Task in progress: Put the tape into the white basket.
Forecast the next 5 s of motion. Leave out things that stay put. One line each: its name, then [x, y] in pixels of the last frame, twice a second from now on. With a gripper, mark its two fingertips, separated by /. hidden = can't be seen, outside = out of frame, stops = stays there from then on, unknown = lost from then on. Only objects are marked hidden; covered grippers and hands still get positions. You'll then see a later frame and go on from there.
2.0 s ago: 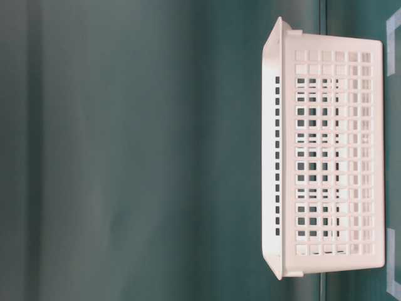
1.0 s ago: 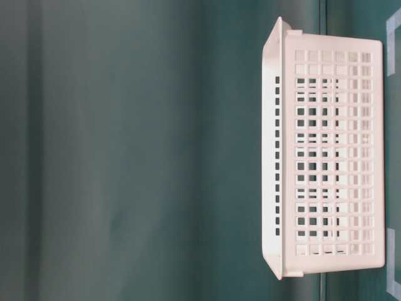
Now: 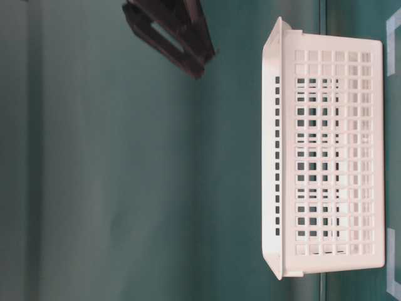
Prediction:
black robot gripper: [212, 56]/[199, 76] [244, 113]/[229, 122] [275, 169]/[259, 168] [312, 191]/[289, 186] [348, 200]/[320, 195] [376, 214]/[345, 207] [392, 224]/[364, 216] [400, 232]/[380, 223] outside outside outside

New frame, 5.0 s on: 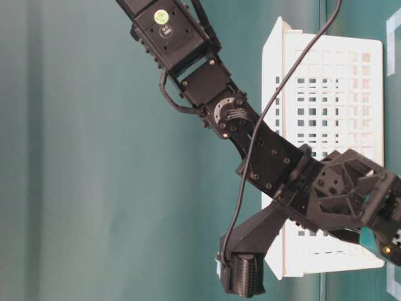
teal tape roll: hidden hidden hidden [395, 263] [341, 260] [296, 251] [274, 228] [252, 194] [254, 160] [260, 137] [341, 127]
black robot gripper: outside outside outside outside [357, 265]/[347, 260] [310, 256]/[303, 251] [284, 233]/[279, 229] [260, 199]/[256, 197] [262, 165]/[259, 163] [267, 142]/[264, 140] [266, 133]/[263, 133]

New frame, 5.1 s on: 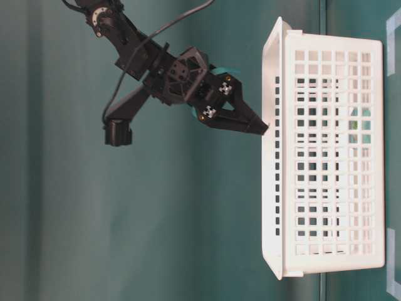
black robot gripper: [266, 131]/[263, 132] [254, 129]/[250, 130] [253, 114]/[236, 115] [256, 77]/[236, 88] [229, 25]/[213, 44] outside outside outside outside outside outside

